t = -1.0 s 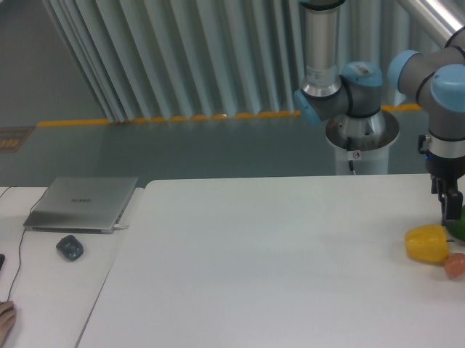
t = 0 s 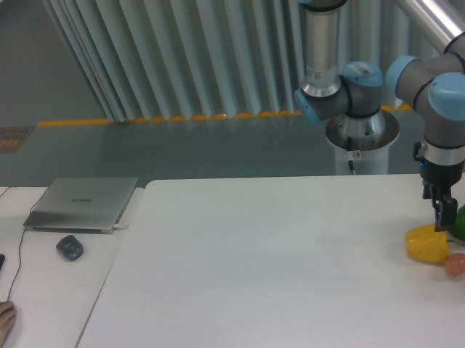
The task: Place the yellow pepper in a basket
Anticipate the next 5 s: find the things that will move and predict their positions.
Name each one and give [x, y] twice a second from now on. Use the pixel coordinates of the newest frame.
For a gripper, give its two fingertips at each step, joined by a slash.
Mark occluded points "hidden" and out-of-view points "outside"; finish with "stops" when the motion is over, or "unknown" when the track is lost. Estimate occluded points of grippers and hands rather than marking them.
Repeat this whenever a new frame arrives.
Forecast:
gripper: [439, 228]/[428, 199] [449, 232]/[439, 202] [437, 242]/[429, 211] [432, 247]/[420, 217] [440, 245]/[439, 212] [436, 247]/[436, 214] [433, 255]/[433, 222] [434, 258]/[433, 233] [441, 245]/[440, 233] outside outside

